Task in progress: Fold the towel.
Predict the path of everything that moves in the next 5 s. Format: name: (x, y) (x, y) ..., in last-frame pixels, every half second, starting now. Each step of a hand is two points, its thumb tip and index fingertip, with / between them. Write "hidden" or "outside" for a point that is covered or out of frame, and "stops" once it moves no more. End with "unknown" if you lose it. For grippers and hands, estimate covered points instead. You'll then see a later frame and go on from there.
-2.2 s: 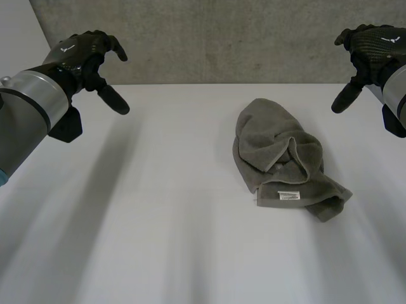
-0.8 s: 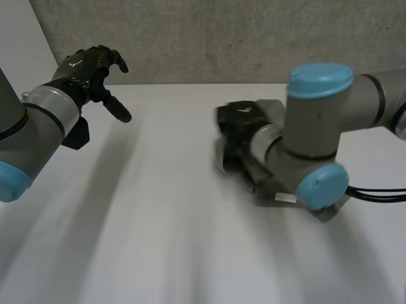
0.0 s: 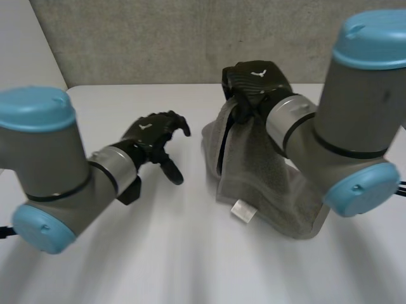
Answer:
grey towel: (263, 172) (268, 177) (251, 99) (219, 154) (201, 213) (205, 212) (208, 212) (204, 197) (196, 157) (198, 116) (199, 103)
left robot hand: (180, 182)/(188, 134) (223, 166)/(227, 138) outside outside (161, 209)/(167, 174) (162, 219)/(170, 178) (162, 220)/(169, 187) (143, 175)/(151, 158) (122, 87)/(130, 71) (116, 57)/(123, 45) (113, 111)/(121, 99)
right robot hand: (237, 120)/(228, 101) (257, 141)/(247, 120) (297, 44)/(289, 26) (281, 112)/(269, 95) (275, 190)/(262, 160) (294, 200)/(282, 162) (304, 201)/(294, 168) (318, 174)/(306, 151) (316, 116)/(301, 94) (287, 94)/(275, 75) (285, 150)/(266, 131)

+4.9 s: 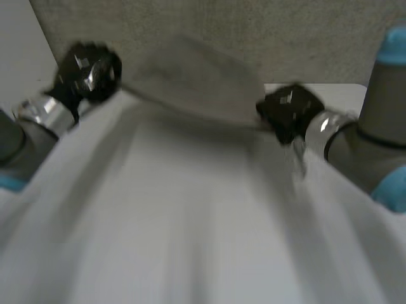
grey towel: (197, 91) (209, 153) (210, 152) (213, 147) (217, 148) (219, 149) (220, 151) (219, 143) (214, 125) (209, 126) (205, 131)
left robot hand: (109, 94)/(117, 82) (129, 179)/(136, 167) (121, 158)/(120, 146) (115, 137)/(115, 127) (122, 155)/(122, 144) (128, 167)/(132, 149) (135, 180)/(141, 155) (116, 146)/(121, 131) (74, 76)/(84, 54) (81, 92)/(91, 72) (101, 129)/(109, 114)
right robot hand: (284, 139)/(263, 120) (291, 195)/(275, 174) (297, 193)/(283, 174) (315, 180)/(307, 165) (334, 176)/(325, 158) (336, 177)/(327, 159) (338, 178)/(328, 160) (346, 148)/(335, 128) (363, 72)/(350, 49) (342, 93)/(329, 70) (312, 138)/(299, 117)

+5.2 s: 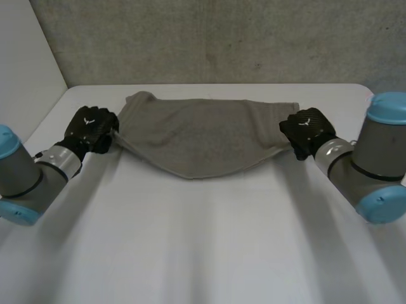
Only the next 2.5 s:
grey towel: (203, 133) (217, 139) (218, 152) (219, 157) (216, 159) (214, 161)
left robot hand: (108, 144)/(116, 130) (69, 118)/(78, 98) (97, 118)/(105, 103) (108, 116)/(112, 106) (112, 131)/(118, 105) (114, 144)/(124, 103)
right robot hand: (300, 156)/(287, 136) (368, 137)/(348, 110) (330, 130)/(317, 111) (314, 133)/(304, 116) (317, 159)/(303, 125) (320, 179)/(303, 132)

